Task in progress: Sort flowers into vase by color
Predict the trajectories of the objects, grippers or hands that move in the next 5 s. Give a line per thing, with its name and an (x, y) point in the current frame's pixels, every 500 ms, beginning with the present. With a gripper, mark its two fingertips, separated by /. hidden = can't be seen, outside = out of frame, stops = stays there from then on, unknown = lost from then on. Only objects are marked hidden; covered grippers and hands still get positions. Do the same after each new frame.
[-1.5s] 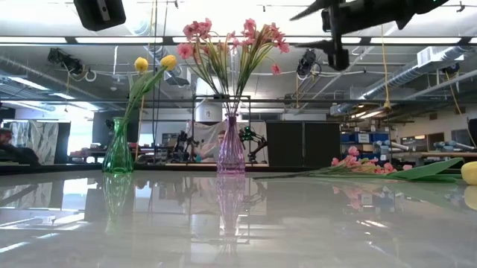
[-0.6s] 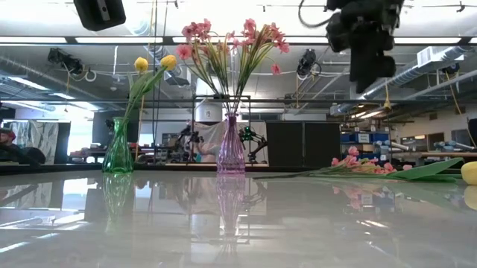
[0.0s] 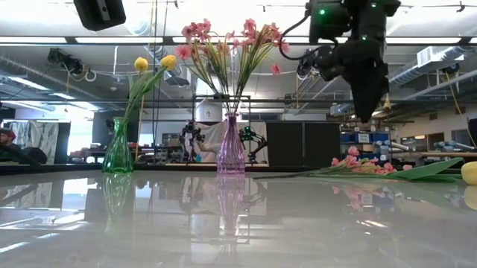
yellow tulip: (412, 172) (412, 172) (412, 172) (412, 173) (412, 174) (414, 166) (418, 147) (419, 127) (410, 106) (401, 84) (386, 58)
leafy green tulip stem: (425, 172) (425, 172) (425, 172) (425, 172) (425, 172) (430, 163) (441, 142) (449, 121) (440, 100) (430, 78) (413, 52)
robot's right gripper: (362, 114)/(366, 121) (403, 142)/(409, 147) (407, 158)/(414, 162) (410, 179)/(415, 180) (407, 179)/(410, 179) (417, 179)/(417, 179) (421, 148)/(421, 148) (446, 120)/(445, 121) (418, 85)/(418, 86) (416, 67)/(416, 68) (406, 47)/(406, 49)

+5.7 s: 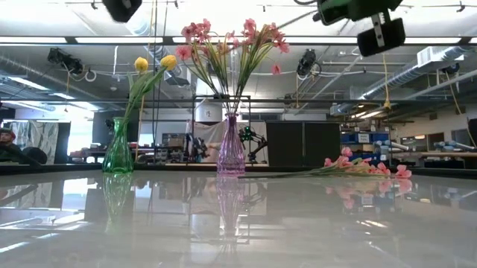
yellow tulip: (353, 9) (353, 9) (353, 9) (371, 28) (366, 36) (350, 19) (265, 10) hidden (218, 16) (192, 15) (200, 16)
leafy green tulip stem: (373, 5) (374, 5) (375, 4) (403, 5) (406, 5) (406, 5) (406, 5) (406, 5) (402, 5) (365, 4) (381, 5)
robot's right gripper: outside outside outside (368, 14)/(369, 16) (368, 41)/(369, 43) outside outside outside outside outside outside

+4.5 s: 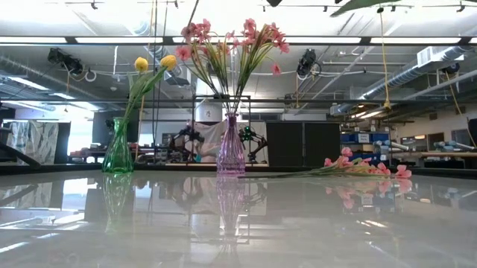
yellow tulip: (192, 15) (200, 16) (207, 18) (213, 19) (212, 19) (212, 19) (211, 19) (212, 19) (213, 20) stops
leafy green tulip stem: (365, 4) (381, 5) (397, 7) (410, 8) stops

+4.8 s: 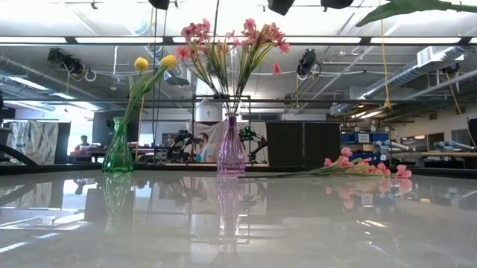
yellow tulip: (216, 21) (216, 21) (216, 21) (215, 21) (215, 21) (215, 21) (215, 21) (204, 19) (176, 18) (140, 16) (116, 15)

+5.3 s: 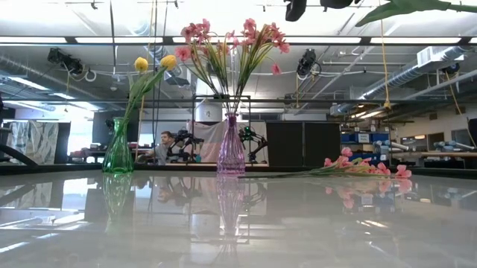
yellow tulip: (112, 16) (112, 16) (108, 18) (105, 19) (107, 23) (109, 26) (115, 34) (115, 34) (115, 38) (116, 42) (114, 46)
robot's left gripper: outside outside outside (113, 4)/(113, 4) (117, 22)/(117, 22) (114, 19)/(114, 19) (120, 37)/(120, 37) (120, 37)/(120, 37) (121, 43)/(121, 43) (121, 47)/(121, 47) (120, 51)/(120, 51)

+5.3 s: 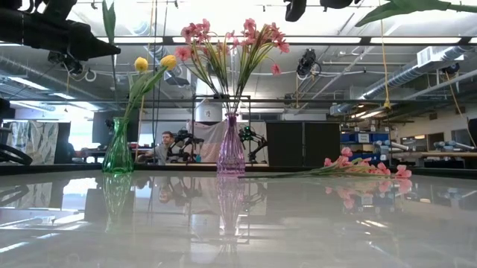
yellow tulip: (113, 48) (108, 57) (110, 70) (111, 77) stops
robot's left gripper: (119, 51)/(121, 51) (118, 56)/(121, 57) (117, 62)/(120, 62) (116, 66)/(119, 65) (116, 66)/(121, 63) (114, 69)/(121, 63) (108, 66)/(112, 56) (107, 63)/(107, 46) (96, 47)/(89, 21) (110, 40)/(105, 12) (128, 32)/(119, 7)

